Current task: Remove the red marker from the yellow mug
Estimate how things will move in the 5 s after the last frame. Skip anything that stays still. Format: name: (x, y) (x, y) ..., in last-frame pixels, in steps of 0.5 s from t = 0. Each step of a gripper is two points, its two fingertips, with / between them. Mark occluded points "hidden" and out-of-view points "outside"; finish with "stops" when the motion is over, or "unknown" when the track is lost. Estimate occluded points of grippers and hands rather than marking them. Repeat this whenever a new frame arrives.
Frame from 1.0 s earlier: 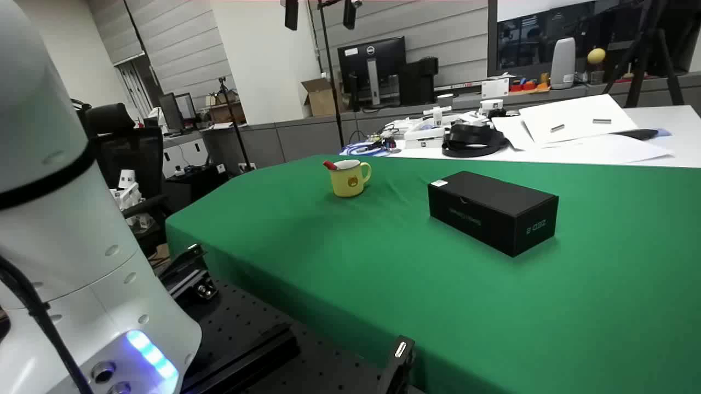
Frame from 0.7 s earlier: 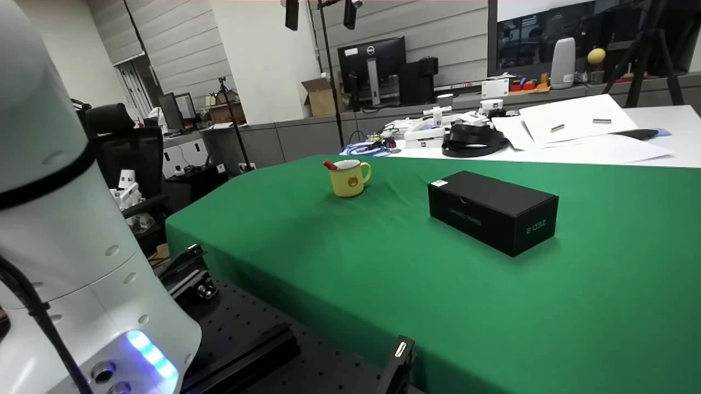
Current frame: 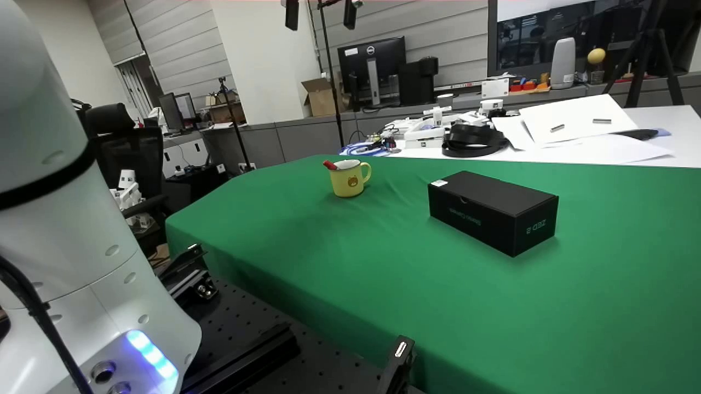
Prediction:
red marker: (341, 176) (341, 176) (341, 176) (341, 176) (341, 176) (341, 176) (341, 176) (341, 176) (341, 171) (341, 153) (342, 134)
gripper: (349, 27)/(296, 29) (358, 47)/(310, 49) (354, 82)/(318, 82) (341, 106)/(320, 102) (336, 127)/(326, 119) (333, 142)/(328, 132) (330, 156)/(326, 146) (327, 166)/(323, 155) (325, 171)/(324, 165) (326, 166)/(325, 163) (322, 132)/(321, 130)

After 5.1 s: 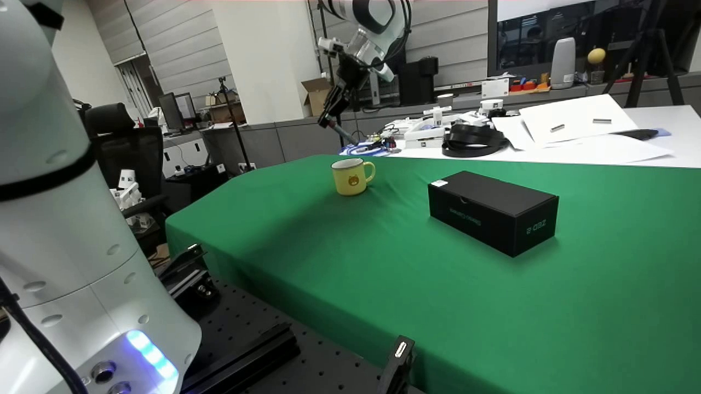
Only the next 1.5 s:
red marker: (342, 131) (359, 126) (384, 155) (389, 183)
gripper: (322, 127)/(321, 124) (341, 123)/(338, 121) (369, 160)/(365, 158) (376, 194)/(371, 191)

